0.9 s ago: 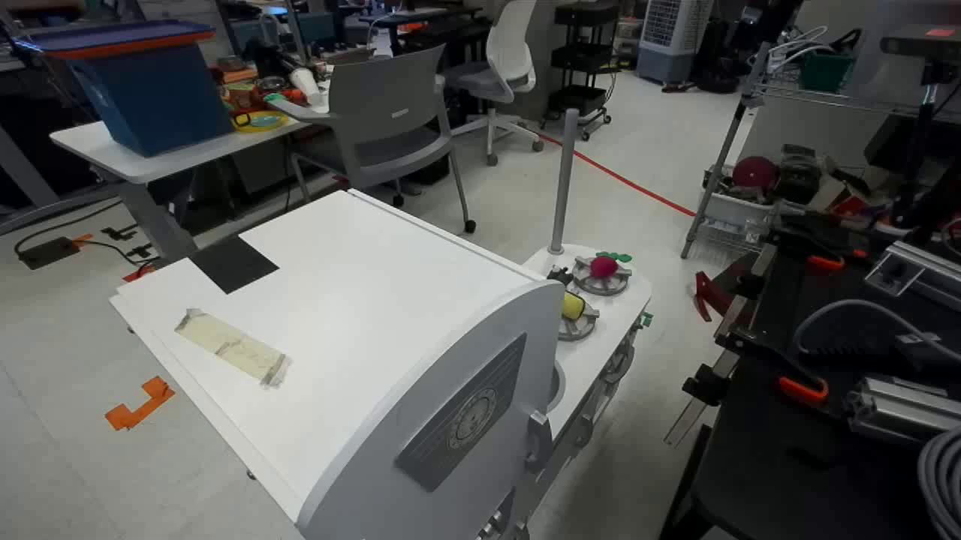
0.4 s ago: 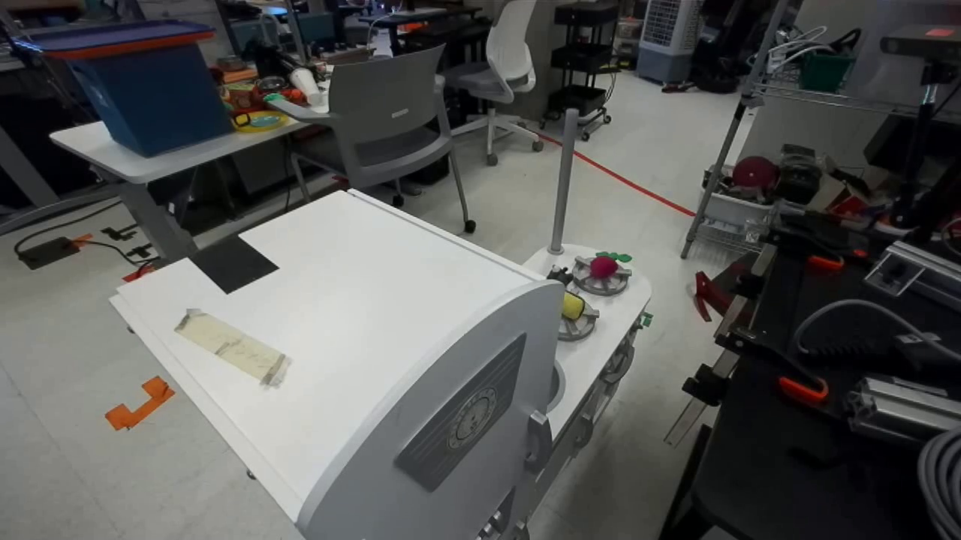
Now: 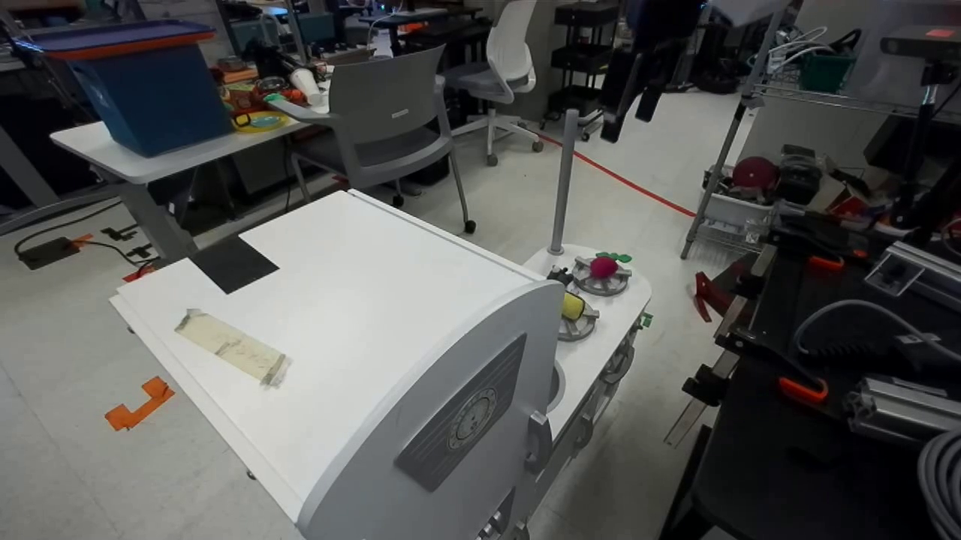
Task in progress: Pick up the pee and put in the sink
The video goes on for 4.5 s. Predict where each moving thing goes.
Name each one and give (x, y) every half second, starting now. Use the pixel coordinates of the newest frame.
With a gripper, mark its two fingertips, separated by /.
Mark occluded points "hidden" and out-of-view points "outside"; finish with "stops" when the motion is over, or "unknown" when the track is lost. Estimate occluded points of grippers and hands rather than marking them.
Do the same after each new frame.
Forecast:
gripper: (639, 122)/(608, 142) (580, 222)/(553, 248) (556, 284)/(532, 311) (546, 308)/(524, 338) (540, 321)/(529, 336) (527, 340)/(523, 348) (536, 365)/(534, 373) (528, 366)/(524, 386) (539, 356)/(533, 392) (579, 318)/(572, 352)

